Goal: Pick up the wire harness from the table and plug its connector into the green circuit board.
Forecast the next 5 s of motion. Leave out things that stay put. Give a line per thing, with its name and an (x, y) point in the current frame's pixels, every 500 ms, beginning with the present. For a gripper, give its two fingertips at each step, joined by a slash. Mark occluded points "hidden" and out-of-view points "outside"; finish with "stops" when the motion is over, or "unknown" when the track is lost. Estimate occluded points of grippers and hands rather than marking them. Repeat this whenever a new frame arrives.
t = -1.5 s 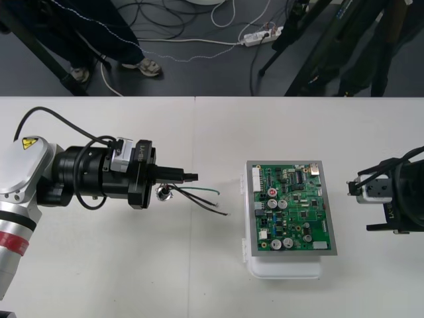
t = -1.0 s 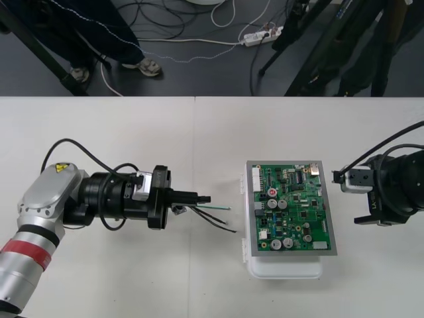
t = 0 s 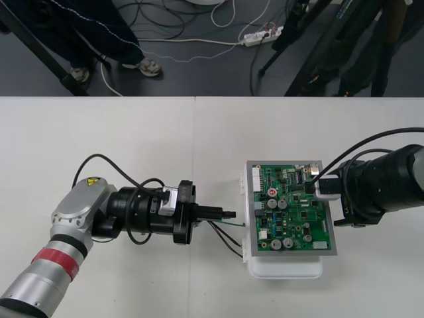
wire harness with black connector: (217, 228) (220, 227) (222, 226) (225, 225) (227, 224) (229, 224) stops
robot's left gripper: (218, 218)/(218, 218) (224, 219)/(224, 218) (228, 219)/(228, 218) (233, 218)/(233, 217) (236, 217)/(236, 217) (238, 218)/(238, 217) stops
robot's right gripper: (334, 217)/(328, 176) (327, 216)/(322, 176) stops

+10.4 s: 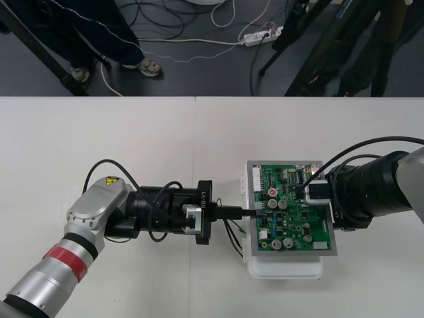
robot's left gripper: (238, 218)/(238, 217) (238, 217)/(238, 216) (239, 218)/(239, 217) (239, 218)/(240, 217) (245, 217)/(245, 217) (245, 218)/(245, 217) (244, 231)/(245, 203) (215, 232)/(218, 202) (174, 212)/(177, 178) (131, 183)/(133, 145) (118, 178)/(122, 138)
robot's right gripper: (326, 221)/(320, 180) (326, 221)/(320, 180) (326, 221)/(320, 180) (326, 221)/(320, 180) (326, 221)/(320, 181) (326, 221)/(320, 181) (328, 221)/(322, 181) (346, 227)/(336, 185) (353, 213)/(346, 167) (353, 209)/(340, 154) (371, 195)/(359, 133)

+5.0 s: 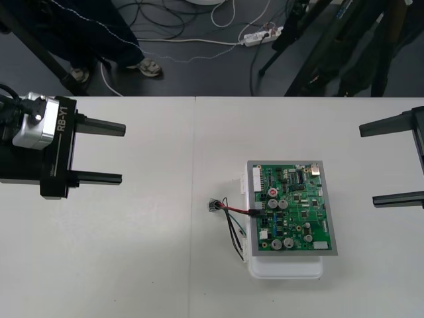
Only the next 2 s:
robot's left gripper: (118, 179)/(123, 139) (119, 168)/(122, 128) (126, 179)/(130, 140) (125, 174)/(127, 137) (125, 174)/(127, 137)

